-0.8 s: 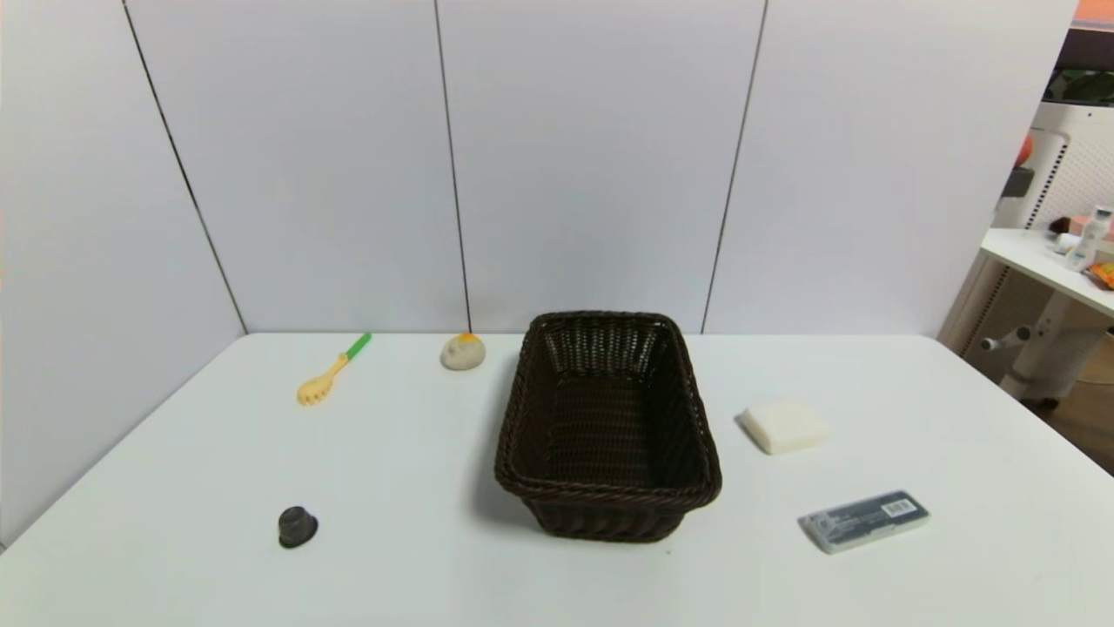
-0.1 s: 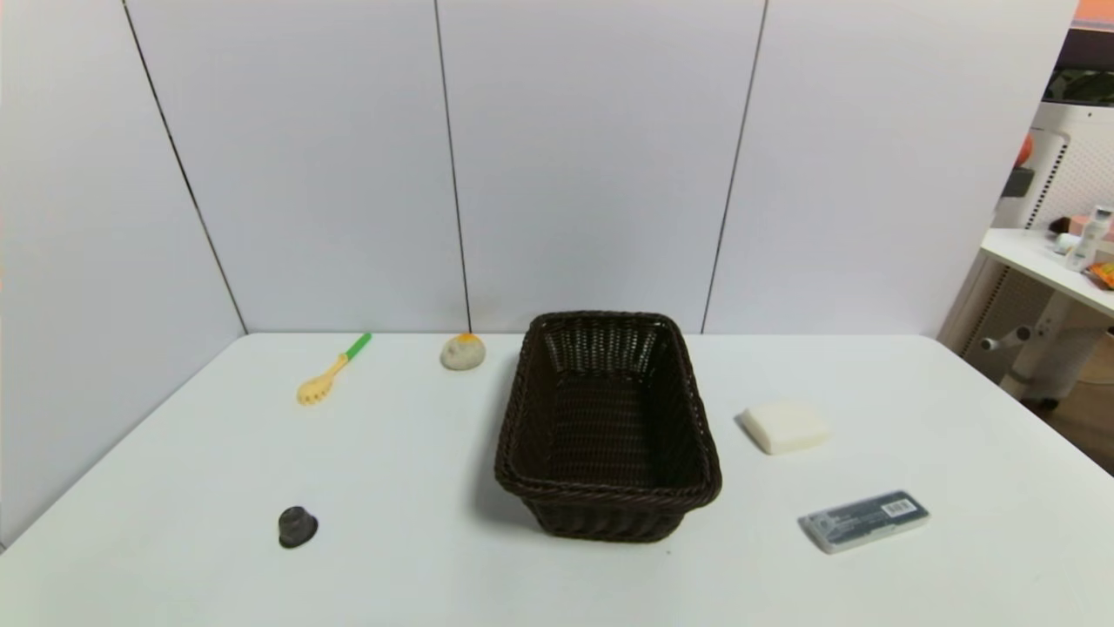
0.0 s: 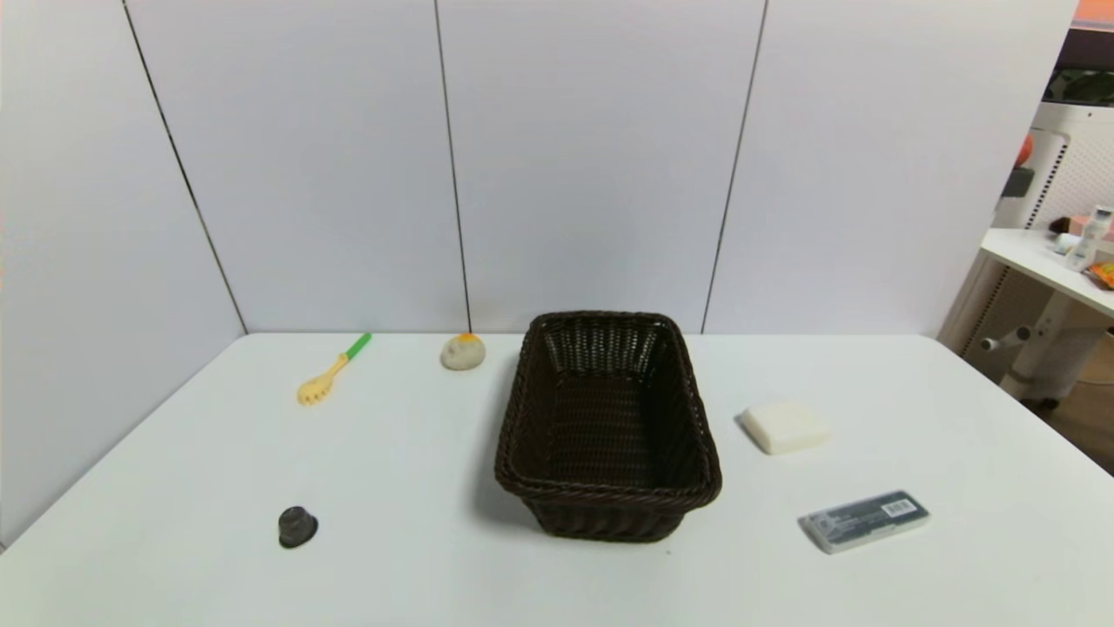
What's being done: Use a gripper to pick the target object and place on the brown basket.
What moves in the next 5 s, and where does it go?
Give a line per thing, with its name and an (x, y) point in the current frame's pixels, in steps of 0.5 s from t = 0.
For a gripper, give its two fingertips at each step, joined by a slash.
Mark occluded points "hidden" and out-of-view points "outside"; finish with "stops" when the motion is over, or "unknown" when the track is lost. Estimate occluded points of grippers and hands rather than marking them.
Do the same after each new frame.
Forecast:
black gripper: outside outside outside outside (232, 297)/(130, 280) (352, 327)/(279, 313) (374, 360)/(310, 346) (377, 363)/(315, 350) (364, 362)/(324, 354) (350, 362)/(336, 358) (343, 350)/(336, 346)

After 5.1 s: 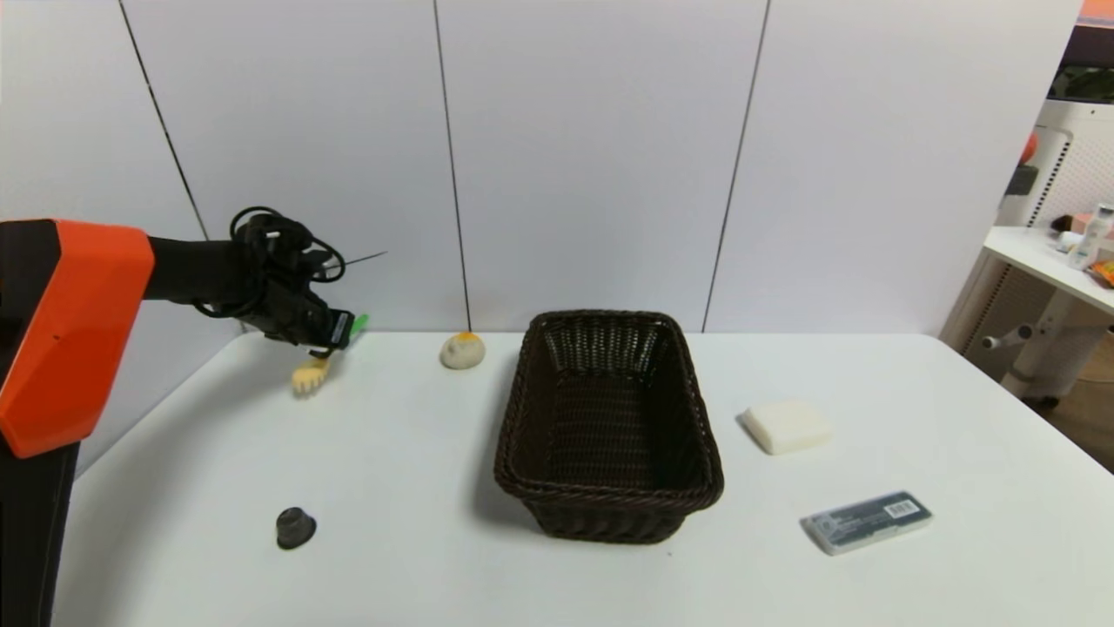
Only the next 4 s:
wooden pasta fork with green handle: (326, 359) (414, 311) (573, 320) (585, 363) (598, 406) (609, 446) stops
black gripper: (341, 345)/(334, 341) (428, 294)/(421, 290) (590, 286)/(580, 284) (549, 314)/(499, 306) (508, 341)/(418, 329) (458, 377)/(332, 357) (273, 522)/(161, 464) (172, 610)/(58, 568) outside

